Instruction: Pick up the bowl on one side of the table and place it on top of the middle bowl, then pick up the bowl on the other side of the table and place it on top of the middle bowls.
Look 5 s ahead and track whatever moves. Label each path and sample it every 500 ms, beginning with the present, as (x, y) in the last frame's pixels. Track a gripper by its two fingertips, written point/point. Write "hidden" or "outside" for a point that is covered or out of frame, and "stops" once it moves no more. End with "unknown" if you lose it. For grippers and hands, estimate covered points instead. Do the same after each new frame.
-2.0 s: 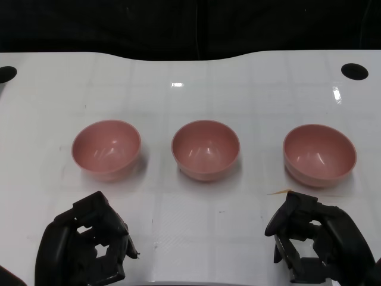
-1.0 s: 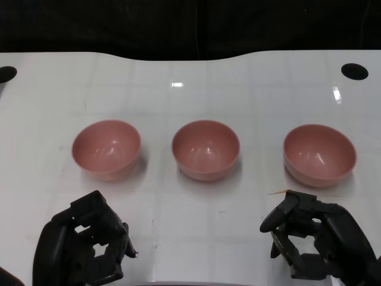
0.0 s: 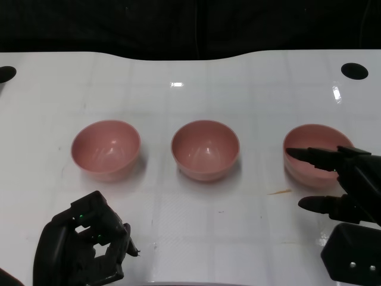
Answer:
pink bowl: (320, 155) (320, 155) (317, 151) (310, 141) (286, 129) (252, 117) (217, 105) (212, 114) (215, 129) (217, 141) (213, 147)
pink bowl: (205, 150) (205, 150) (205, 150) (205, 150) (205, 150) (205, 150) (205, 150) (207, 150) (208, 150) (211, 149) (213, 146)
left gripper: (128, 227)/(138, 254) (130, 228)/(139, 256) (131, 229)/(141, 257) (134, 230)/(143, 259) (135, 230)/(144, 258) (136, 228)/(145, 256) (137, 226)/(146, 254) (137, 226)/(146, 254) (138, 227)/(146, 255) (138, 227)/(146, 256) (140, 229)/(147, 258)
right gripper: (286, 150)/(298, 203) (294, 144)/(306, 194) (298, 148)/(308, 188) (295, 147)/(299, 175) (276, 142)/(277, 165) (245, 134)/(247, 156) (214, 126)/(216, 147) (210, 134)/(213, 155) (212, 146)/(216, 168) (214, 156)/(219, 178) (205, 161)/(213, 185)

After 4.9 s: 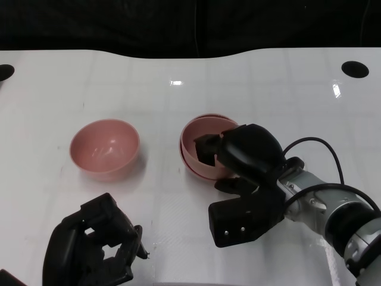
pink bowl: (214, 148) (208, 142) (215, 138) (218, 136) stops
pink bowl: (107, 150) (107, 150) (107, 150) (107, 150) (107, 150) (107, 150) (107, 150) (107, 150) (102, 151) (97, 151) (107, 128)
left gripper: (139, 229)/(147, 257) (141, 231)/(148, 259) (140, 230)/(147, 259) (138, 229)/(146, 258) (135, 225)/(143, 254) (132, 222)/(142, 242) (127, 164)/(129, 213) (122, 141)/(113, 192) (118, 148)/(109, 184) (114, 155)/(106, 175) (126, 136)/(121, 156)
right gripper: (210, 164)/(215, 185) (185, 150)/(204, 184) (181, 129)/(201, 173) (195, 129)/(216, 184) (220, 171)/(240, 212) (251, 237)/(270, 240) (261, 244)/(283, 262) (260, 238)/(277, 264) (258, 239)/(275, 265) stops

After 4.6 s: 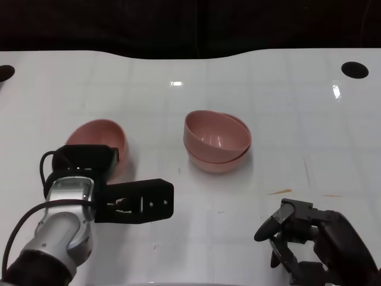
pink bowl: (96, 151) (110, 122) (123, 92) (184, 88) (215, 107) (221, 133) stops
left gripper: (113, 157)/(105, 173) (129, 130)/(125, 152) (145, 104)/(145, 130) (200, 102)/(194, 129) (227, 117)/(217, 142) (233, 131)/(220, 160) (233, 124)/(219, 166) (223, 124)/(207, 175) (213, 125)/(195, 184) (158, 191)/(153, 215) (145, 225)/(150, 257)

